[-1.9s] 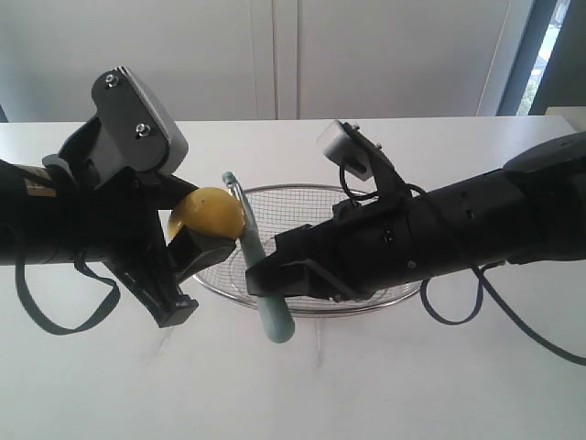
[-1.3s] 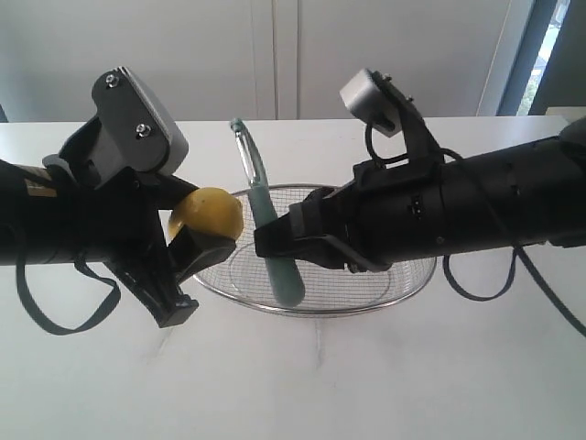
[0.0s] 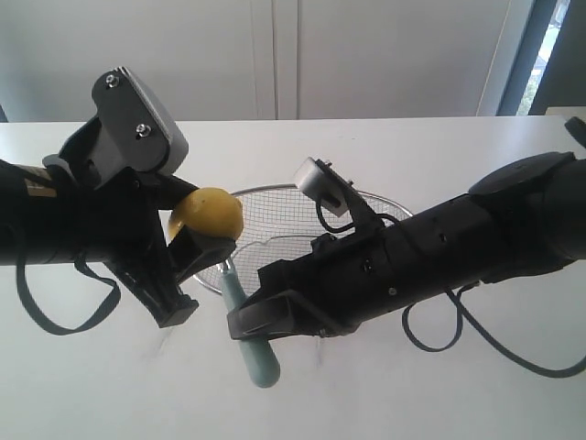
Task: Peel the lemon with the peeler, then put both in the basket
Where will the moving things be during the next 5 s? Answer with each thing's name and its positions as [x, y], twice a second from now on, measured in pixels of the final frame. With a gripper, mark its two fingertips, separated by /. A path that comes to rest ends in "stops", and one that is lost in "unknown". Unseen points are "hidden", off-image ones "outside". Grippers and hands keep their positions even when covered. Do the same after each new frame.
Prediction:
teal peeler: [242, 310] [244, 300] [248, 289] [261, 264] [299, 194] [371, 203] [328, 251] [284, 281] [248, 304] [242, 306] [251, 291]
robot's right gripper: [226, 330]/[244, 332] [226, 329]/[244, 330] [232, 311]/[250, 312] [247, 288]/[265, 291] [282, 220]/[299, 224] [375, 207]/[395, 210] [314, 278]/[333, 280] [274, 310]/[293, 309] [234, 337]/[254, 334] [228, 331]/[248, 328] [238, 319]/[257, 317]

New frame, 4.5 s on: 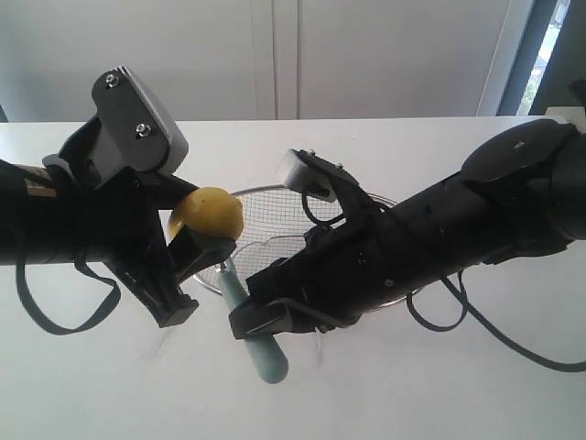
teal peeler: [242, 306] [251, 291] [250, 284] [271, 245] [292, 205] [381, 135] [387, 174] [356, 187] [346, 223] [338, 241] [305, 256]
robot's right gripper: [228, 331]/[248, 328] [238, 319]/[257, 317] [237, 312]/[257, 311] [243, 307]/[262, 306] [266, 255]/[284, 255] [385, 160]/[405, 154] [387, 211]/[404, 201] [360, 219]/[376, 204] [356, 256]/[370, 241] [358, 274]/[371, 260] [343, 251]/[364, 228]

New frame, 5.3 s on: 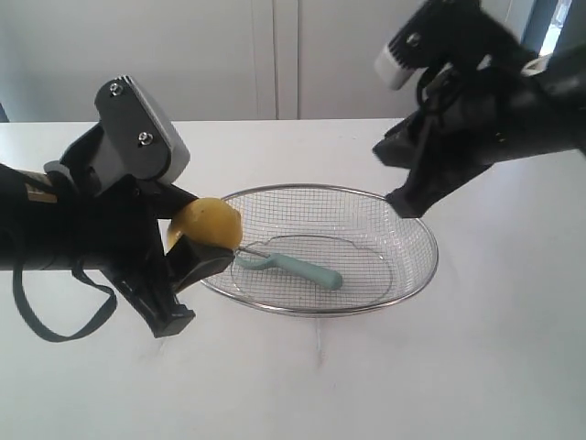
yellow lemon: [204, 227] [277, 206] [323, 213] [323, 224] [322, 235] [321, 242] stops
robot's left gripper: [189, 208]/[230, 259] [255, 196]/[294, 236] [309, 201]/[344, 232] [308, 226]/[341, 257] [302, 208]/[340, 245] [261, 157]/[263, 159] [35, 176]/[38, 179] outside outside outside outside
robot's right gripper: [377, 159]/[388, 146] [482, 62]/[482, 62] [536, 65]/[536, 65] [553, 63]/[553, 63] [560, 59]/[560, 58] [582, 41]/[582, 41] outside outside outside stops

